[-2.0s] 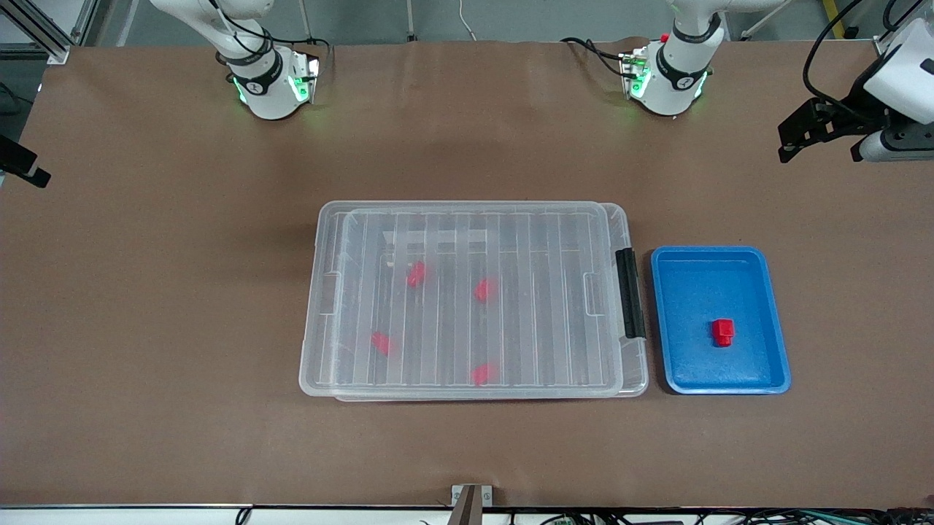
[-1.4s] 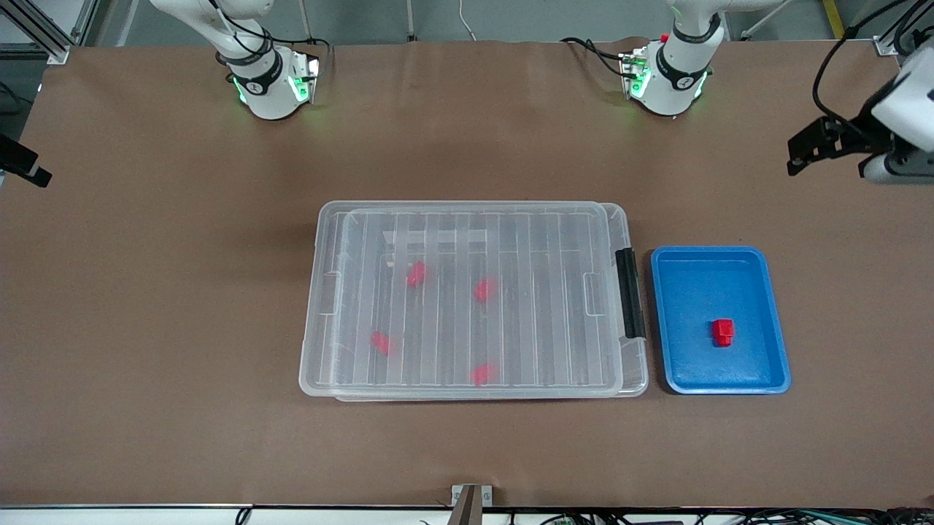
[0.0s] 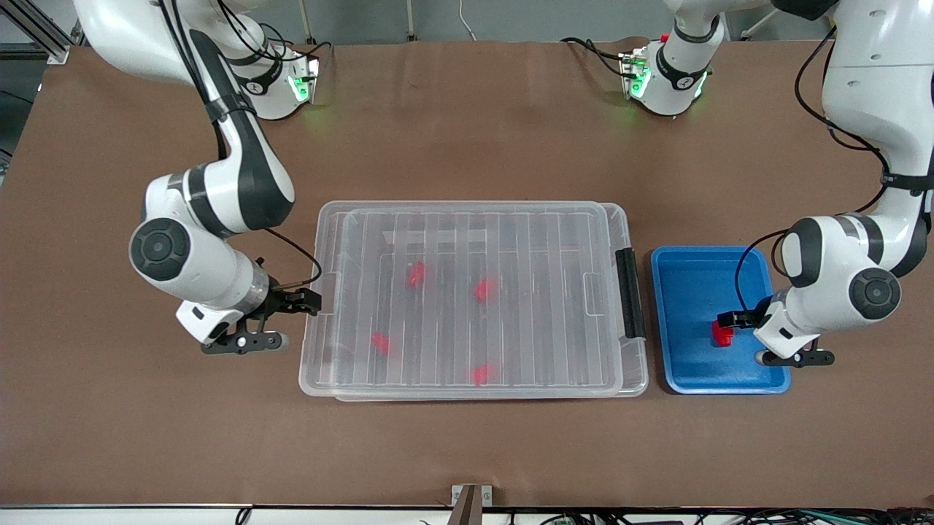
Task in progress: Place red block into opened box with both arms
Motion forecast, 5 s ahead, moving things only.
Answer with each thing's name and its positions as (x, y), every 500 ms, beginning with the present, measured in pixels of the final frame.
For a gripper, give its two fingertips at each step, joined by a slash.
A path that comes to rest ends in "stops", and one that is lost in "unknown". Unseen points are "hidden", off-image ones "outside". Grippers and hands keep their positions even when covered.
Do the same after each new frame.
red block: (722, 332) (722, 332) (728, 334) (749, 339) (707, 315) (619, 298) hidden hidden hidden hidden hidden
clear plastic box lid: (463, 299) (463, 299) (461, 299) (444, 301) (402, 302) (384, 302) stops
robot's left gripper: (723, 324)/(761, 323) (713, 332)/(741, 331) (717, 337)/(731, 337) (741, 336)/(757, 337) (693, 312)/(711, 311) (605, 292)/(623, 291) (561, 302)/(577, 302) (556, 300)/(571, 301) (550, 301)/(571, 302) (546, 305)/(586, 304) (558, 292)/(603, 291)
robot's right gripper: (267, 315)/(313, 311) (280, 313)/(325, 307) (281, 315)/(325, 309) (257, 321)/(302, 315) (211, 321)/(256, 316) (189, 321)/(235, 317) (85, 267)/(140, 273) (2, 189)/(58, 201) outside/(33, 183) outside/(42, 185) outside/(44, 185)

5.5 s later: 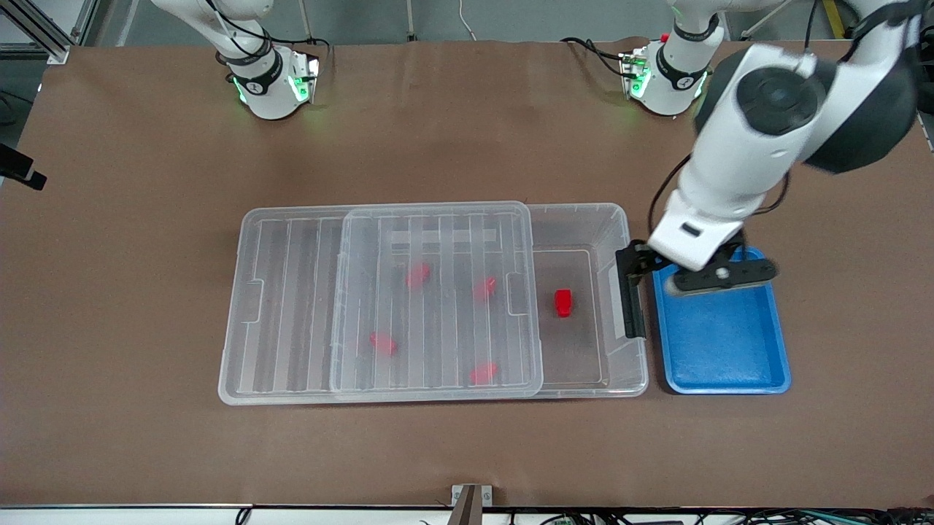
clear plastic box lid: (382, 302) (382, 302) (382, 302) (382, 302) (382, 302) (387, 302) (428, 300) (456, 299) (464, 299) stops
robot's left gripper: (634, 280)/(688, 273) (742, 237)/(809, 234) (804, 183)/(874, 188) (804, 161)/(873, 166) stops
robot's right gripper: outside/(43, 185) outside/(43, 185) (53, 234)/(85, 232) (183, 303)/(184, 303) (204, 307)/(205, 306) (234, 303)/(234, 303) (276, 300)/(277, 300) (306, 295)/(307, 295) (312, 296)/(313, 296) (239, 302)/(266, 299) (111, 245)/(157, 256)

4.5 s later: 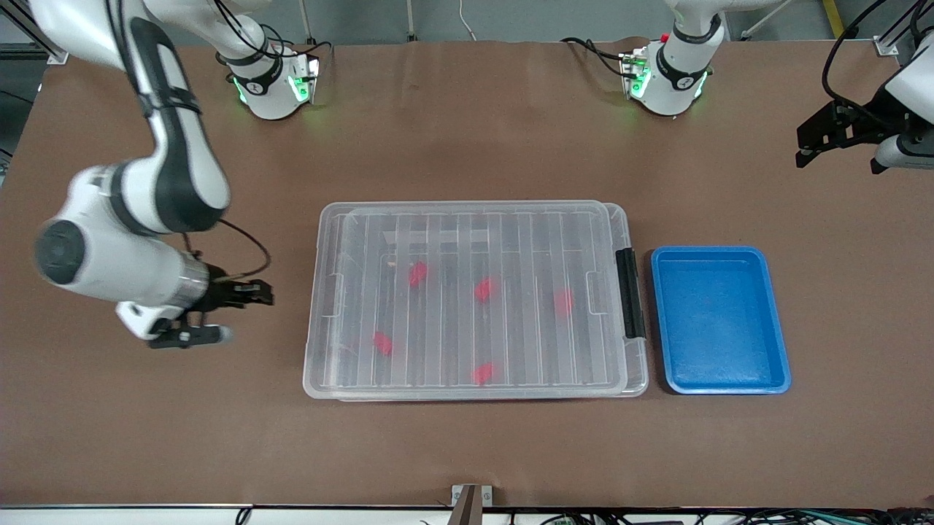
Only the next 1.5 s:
robot's right gripper: (246, 302)/(271, 299) (115, 248)/(161, 258) (13, 188)/(68, 199) outside/(33, 182)

